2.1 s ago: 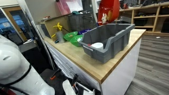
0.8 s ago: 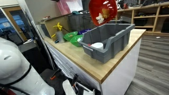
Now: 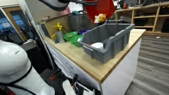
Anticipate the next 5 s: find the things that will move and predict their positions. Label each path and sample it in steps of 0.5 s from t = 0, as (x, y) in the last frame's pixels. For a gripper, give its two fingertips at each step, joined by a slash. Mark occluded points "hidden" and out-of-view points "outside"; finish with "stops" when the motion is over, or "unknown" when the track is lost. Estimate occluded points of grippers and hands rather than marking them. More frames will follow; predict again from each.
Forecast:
red plastic bowl: (100, 9) (102, 9) (110, 7) (107, 10) (98, 12) (91, 16) (85, 21) (81, 23) (78, 24) (77, 25) (77, 25)
brown teddy bear: (102, 18) (104, 43) stops
gripper: outside outside outside outside outside (93, 5)/(93, 5) (86, 11)/(86, 11) (83, 14)/(82, 14) (79, 16)/(79, 16) (77, 16)/(77, 16) (78, 16)/(77, 16)

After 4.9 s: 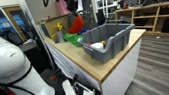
red plastic bowl: (77, 25) (76, 25) (74, 27) (68, 31) (61, 36) (62, 40) (63, 43) stops
gripper: (78, 16)/(77, 16) (78, 16)/(77, 16) (75, 19)/(75, 19) (69, 25)/(69, 25) (63, 31)/(63, 31) (65, 36)/(64, 36) (66, 41)/(65, 41) (67, 42)/(66, 41) (67, 38)/(62, 38) (64, 32)/(58, 33) (62, 26)/(56, 27)

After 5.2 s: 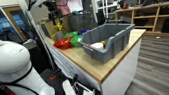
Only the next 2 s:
gripper: (62, 24)/(55, 25) (60, 16)/(54, 19) (58, 10)/(51, 13) stops

